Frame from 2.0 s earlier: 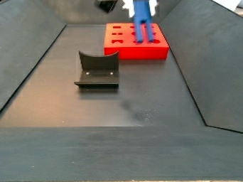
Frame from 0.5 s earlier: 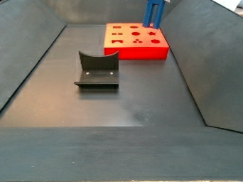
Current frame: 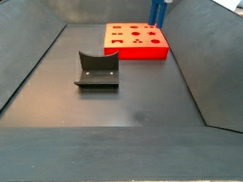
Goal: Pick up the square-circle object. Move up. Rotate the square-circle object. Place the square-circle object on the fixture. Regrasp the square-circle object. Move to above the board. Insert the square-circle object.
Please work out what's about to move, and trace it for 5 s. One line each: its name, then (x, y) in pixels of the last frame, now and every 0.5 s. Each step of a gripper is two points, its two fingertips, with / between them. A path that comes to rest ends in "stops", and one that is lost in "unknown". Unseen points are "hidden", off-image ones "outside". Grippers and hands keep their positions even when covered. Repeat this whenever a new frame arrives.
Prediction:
blue two-pronged square-circle object: (159, 5) (159, 5) (159, 5) (158, 5) (159, 5) (159, 5) (159, 5) (159, 9) (158, 23) (155, 41) (152, 58)
gripper: outside/(165, 1) outside/(163, 2) outside/(160, 2) outside/(158, 2) outside/(155, 1) outside/(153, 1) (166, 0)/(151, 0) (167, 1)/(151, 1) (163, 24)/(149, 25) (159, 44)/(146, 44) (156, 60)/(144, 60)

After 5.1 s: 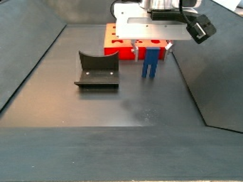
gripper: (161, 60)/(139, 60) (165, 49)/(137, 48) (169, 36)/(139, 36) (166, 34)/(141, 38) (162, 32)/(145, 40) (158, 31)/(150, 42) (153, 30)/(155, 42) (148, 30)/(161, 42) (144, 31)/(165, 42) (141, 32)/(168, 40) (139, 34)/(169, 38)

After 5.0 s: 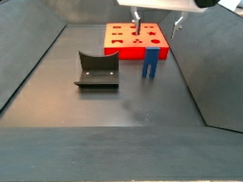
blue two-pronged square-circle object: (151, 62) (151, 62) (151, 62) (152, 62) (157, 57) (167, 43) (179, 21) (185, 6) hidden hidden hidden
gripper: (139, 34)/(169, 38) (139, 35)/(169, 37) (139, 47)/(167, 47) (143, 60)/(159, 60) (149, 57)/(163, 57) (158, 44)/(173, 44) (167, 23)/(185, 24) outside outside outside outside

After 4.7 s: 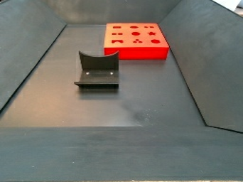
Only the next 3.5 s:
blue two-pronged square-circle object: hidden hidden hidden hidden hidden (149, 1) (151, 9) (150, 14)
gripper: outside outside outside outside outside outside (146, 8)/(154, 8) (144, 13)/(153, 12)

